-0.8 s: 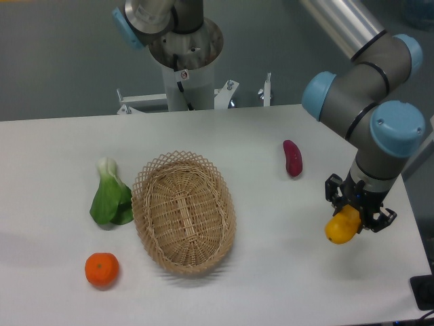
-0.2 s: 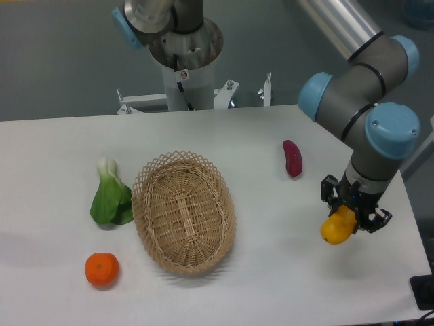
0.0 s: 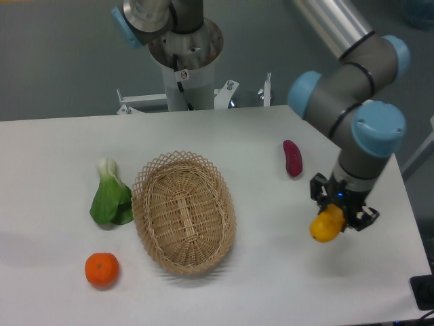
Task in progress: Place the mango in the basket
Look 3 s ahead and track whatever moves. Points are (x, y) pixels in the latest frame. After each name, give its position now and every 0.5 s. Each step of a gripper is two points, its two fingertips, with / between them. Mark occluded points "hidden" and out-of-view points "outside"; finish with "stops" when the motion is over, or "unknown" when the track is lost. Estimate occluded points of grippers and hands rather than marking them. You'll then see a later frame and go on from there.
yellow mango: (330, 222) (271, 216) (207, 214) (193, 219) (178, 224) stops
gripper: (349, 228)/(330, 215) (286, 217)/(270, 204) (214, 222)/(199, 207) (180, 221)/(166, 204) (181, 224)/(160, 197) (216, 237)/(190, 211) (292, 226)/(262, 199)

